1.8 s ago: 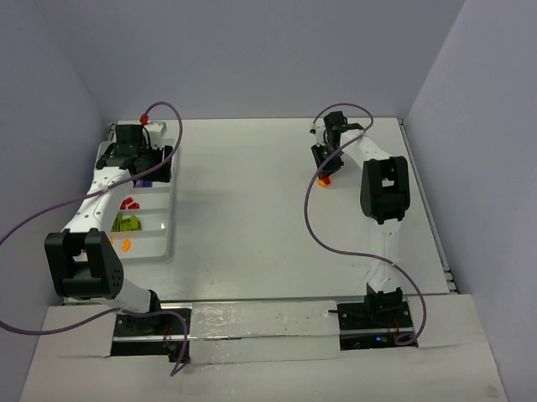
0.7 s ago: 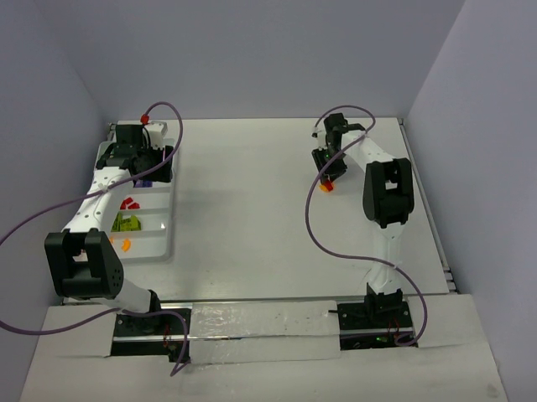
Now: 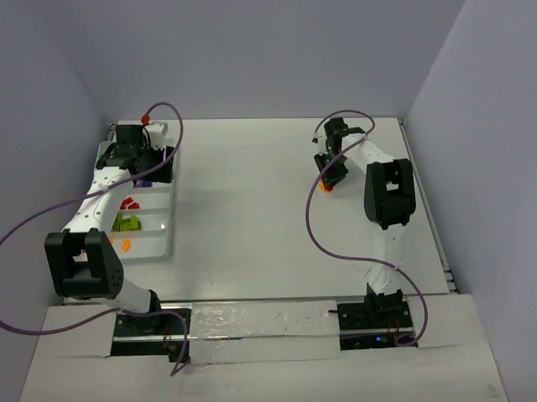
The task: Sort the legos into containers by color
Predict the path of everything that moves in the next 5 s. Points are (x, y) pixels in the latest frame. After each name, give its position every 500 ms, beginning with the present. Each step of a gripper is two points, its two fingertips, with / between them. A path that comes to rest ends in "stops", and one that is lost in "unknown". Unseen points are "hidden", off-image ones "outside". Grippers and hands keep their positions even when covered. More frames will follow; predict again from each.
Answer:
small red lego: hidden hidden (278, 170) (248, 190) (246, 196) (248, 198) (250, 199) (251, 199) hidden hidden hidden
rounded orange lego: (325, 187) (305, 179) (280, 181) (252, 202) stops
larger red lego: (329, 186) (308, 176) (283, 176) (254, 197) (252, 202) stops
robot's left gripper: (153, 174)/(173, 177) (167, 176)/(184, 180) (206, 181)/(213, 185) (234, 187)/(237, 192) (243, 187)/(244, 190) (248, 191)/(248, 195) (250, 197)/(251, 199) (251, 198)/(251, 199) (253, 196)/(253, 197) (252, 193)/(253, 194) (207, 174)/(209, 174)
robot's right gripper: (325, 188)/(330, 187) (321, 188)/(324, 187) (276, 183)/(277, 181) (254, 203)/(255, 202) (252, 208)/(253, 207) (252, 209)/(252, 207) (252, 208)/(252, 207) (252, 209)/(253, 207) (252, 208)/(253, 207) (251, 210)/(252, 208) (254, 206)/(255, 205)

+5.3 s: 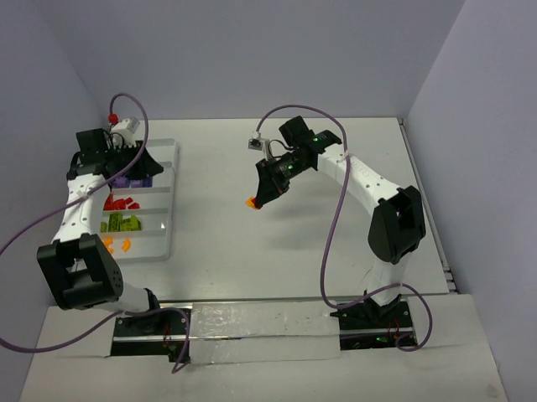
rounded orange lego: (253, 203) (255, 197) (257, 190) (256, 183) (245, 180) (242, 177) (241, 181) (240, 181) (210, 190) (160, 222) (139, 244)
larger red lego: (256, 202) (259, 196) (262, 190) (261, 184) (250, 181) (247, 178) (245, 181) (245, 181) (246, 180) (249, 180) (251, 181)
robot's left gripper: (159, 169)/(162, 169) (139, 199)/(143, 199) (139, 200)/(147, 199) (149, 180)/(160, 177) (211, 186)/(219, 184) (226, 176)/(233, 175) (234, 176)/(240, 176) (237, 176)/(238, 176) (212, 181)/(213, 181) (135, 223)/(136, 223) (131, 240)/(132, 240)
robot's right gripper: (256, 205)/(257, 203) (258, 199)/(260, 198) (260, 194)/(262, 193) (261, 185)/(264, 183) (249, 181)/(252, 179) (245, 180)/(248, 178) (242, 182)/(245, 181) (242, 182)/(246, 181) (243, 181)/(247, 180) (248, 180)/(251, 178) (251, 183)/(254, 181)

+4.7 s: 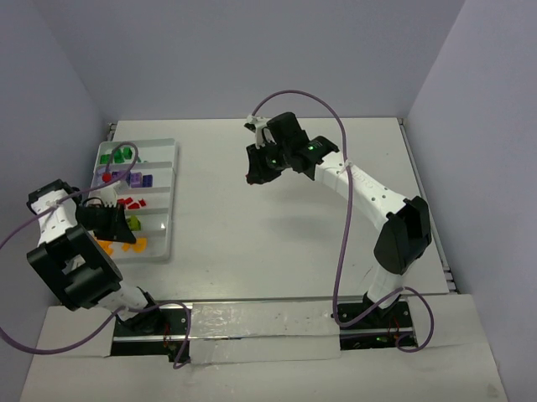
larger red lego: (250, 179) (251, 182) (252, 185) (247, 177) (244, 179) (238, 181) (235, 184) (234, 187) (232, 190) (226, 177) hidden
robot's left gripper: (134, 240)/(135, 240) (127, 237)/(130, 237) (126, 229)/(135, 230) (184, 177)/(199, 185) (208, 173)/(216, 173) (223, 183)/(231, 180) (230, 183)/(236, 178) (234, 189)/(238, 183) (235, 190)/(239, 182) (234, 185)/(233, 169) (228, 176)/(226, 166)
robot's right gripper: (249, 180)/(252, 178) (251, 183)/(254, 182) (248, 187)/(251, 186) (243, 173)/(245, 175) (240, 181)/(241, 181) (236, 186)/(237, 184) (231, 194)/(232, 191) (232, 194)/(233, 191) (233, 192)/(234, 189) (225, 179)/(227, 176) (218, 174)/(220, 171)

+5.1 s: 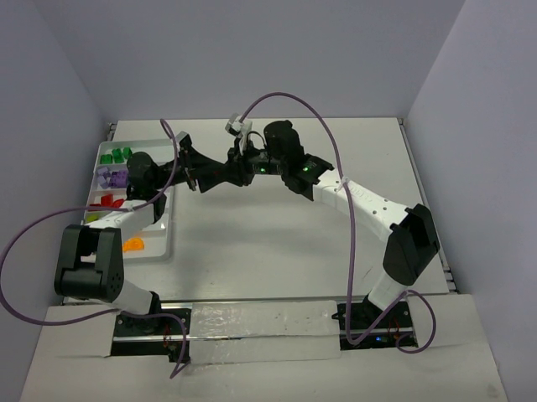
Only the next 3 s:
larger red lego: hidden hidden (191, 178) (158, 192) (154, 194) stops
robot's left gripper: (228, 176)/(225, 166) (223, 178)/(221, 170) (196, 175)/(198, 169) (152, 194)/(162, 191) (145, 198)/(155, 196) (147, 198)/(159, 196) (140, 188)/(162, 186)
robot's right gripper: (218, 174)/(219, 170) (216, 179)/(225, 166) (226, 188)/(241, 167) (237, 191)/(251, 170) (244, 188)/(260, 168) (249, 187)/(266, 169) (263, 177)/(281, 163)

